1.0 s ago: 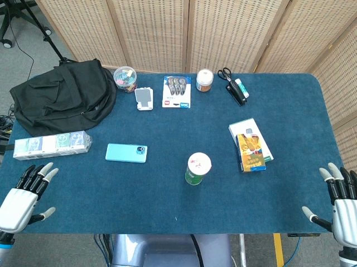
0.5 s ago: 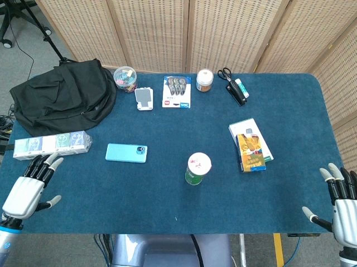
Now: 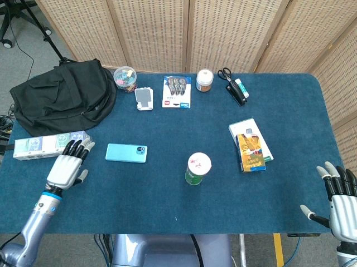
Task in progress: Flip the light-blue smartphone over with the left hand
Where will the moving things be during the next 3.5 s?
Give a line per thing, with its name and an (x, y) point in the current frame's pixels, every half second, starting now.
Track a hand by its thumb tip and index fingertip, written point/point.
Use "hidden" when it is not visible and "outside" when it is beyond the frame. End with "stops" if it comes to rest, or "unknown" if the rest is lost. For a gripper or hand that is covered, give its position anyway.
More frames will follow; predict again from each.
light-blue smartphone: (127, 153) (127, 153) (127, 153) (127, 153) (127, 153) (125, 149) (125, 142) (128, 140)
left robot hand: (87, 171)/(94, 143) (110, 165)/(118, 139) (116, 164)/(124, 139) (118, 163)/(126, 138) (119, 163)/(126, 143) (116, 155)/(123, 144) (121, 136)/(126, 112) (117, 137)/(119, 104)

